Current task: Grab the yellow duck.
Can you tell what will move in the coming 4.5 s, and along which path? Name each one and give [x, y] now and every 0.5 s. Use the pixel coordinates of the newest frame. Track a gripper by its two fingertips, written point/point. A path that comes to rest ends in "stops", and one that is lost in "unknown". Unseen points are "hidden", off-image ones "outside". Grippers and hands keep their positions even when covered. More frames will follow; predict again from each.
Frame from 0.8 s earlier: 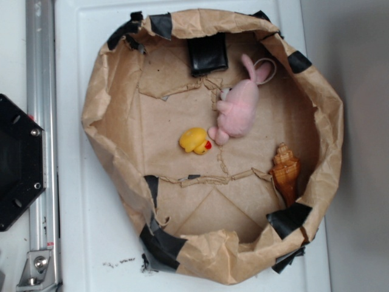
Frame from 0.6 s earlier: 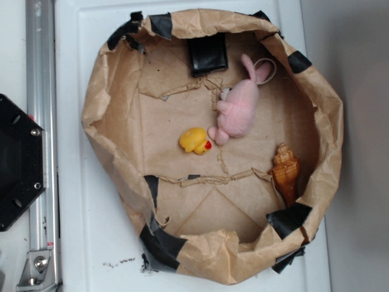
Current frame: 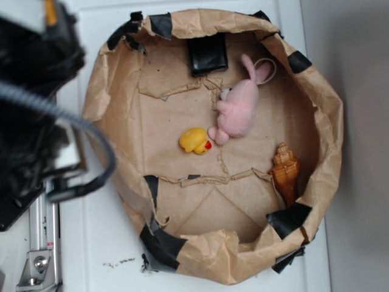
yellow rubber duck: [194, 141] [195, 141] [195, 141] [196, 142] [206, 148] [218, 153] [223, 153] [220, 153] hidden hidden
black robot gripper: [72, 173]/[55, 125] [154, 136]/[147, 91] [170, 143]/[167, 98] [187, 150]/[188, 105] [195, 166]/[198, 117] [202, 181]/[207, 129] [215, 184]/[217, 132] [232, 191]/[228, 136] [226, 190]/[225, 137] [214, 190]/[215, 137]

